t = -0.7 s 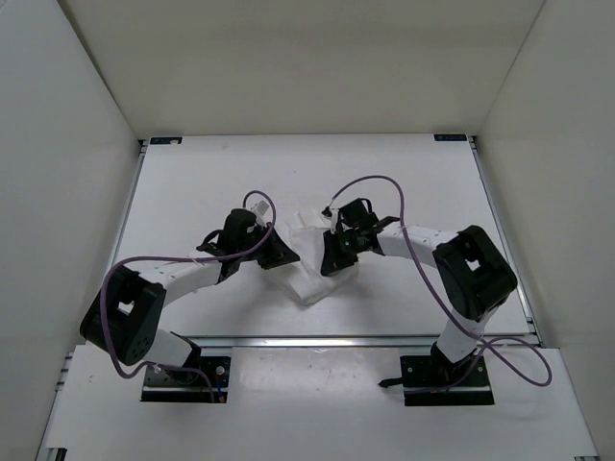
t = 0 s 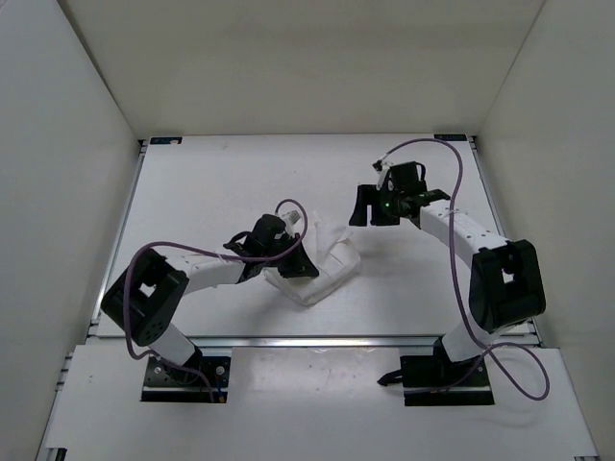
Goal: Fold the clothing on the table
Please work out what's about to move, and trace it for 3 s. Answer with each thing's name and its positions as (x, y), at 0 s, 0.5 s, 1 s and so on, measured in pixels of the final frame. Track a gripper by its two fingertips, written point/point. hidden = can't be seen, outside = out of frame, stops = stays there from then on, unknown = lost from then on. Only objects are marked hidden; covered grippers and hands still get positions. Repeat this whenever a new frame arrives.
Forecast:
robot's left gripper: (318, 272)/(318, 272) (314, 280)/(314, 280) (314, 282)/(314, 282) (314, 282)/(314, 282) (306, 278)/(306, 278) (298, 252)/(298, 252) (292, 282)/(292, 282)
robot's right gripper: (350, 223)/(370, 222) (341, 240)/(354, 239) (339, 225)/(340, 225) (305, 208)/(318, 207) (339, 200)/(341, 200) (316, 240)/(318, 240) (319, 245)/(320, 245)

